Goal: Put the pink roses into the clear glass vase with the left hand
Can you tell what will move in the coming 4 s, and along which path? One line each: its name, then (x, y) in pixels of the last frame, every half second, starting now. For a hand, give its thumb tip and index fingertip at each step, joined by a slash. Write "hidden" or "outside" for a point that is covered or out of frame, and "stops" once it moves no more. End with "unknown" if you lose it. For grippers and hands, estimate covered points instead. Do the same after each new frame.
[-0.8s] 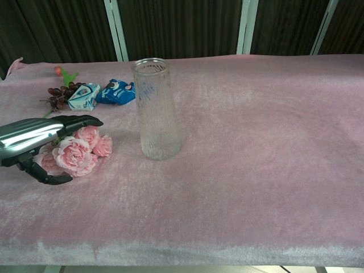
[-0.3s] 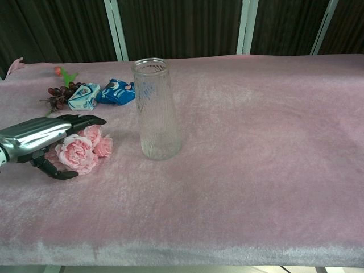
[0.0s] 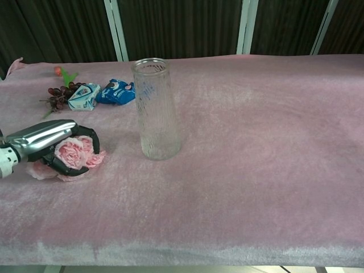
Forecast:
pink rose bouquet: (67, 155) (43, 118) (13, 23) (82, 9) (133, 17) (129, 22) (135, 29) (152, 35) (156, 34)
black and silver robot hand: (88, 169)/(97, 152) (81, 107)/(68, 105) outside outside outside outside outside (156, 20)/(152, 23) outside

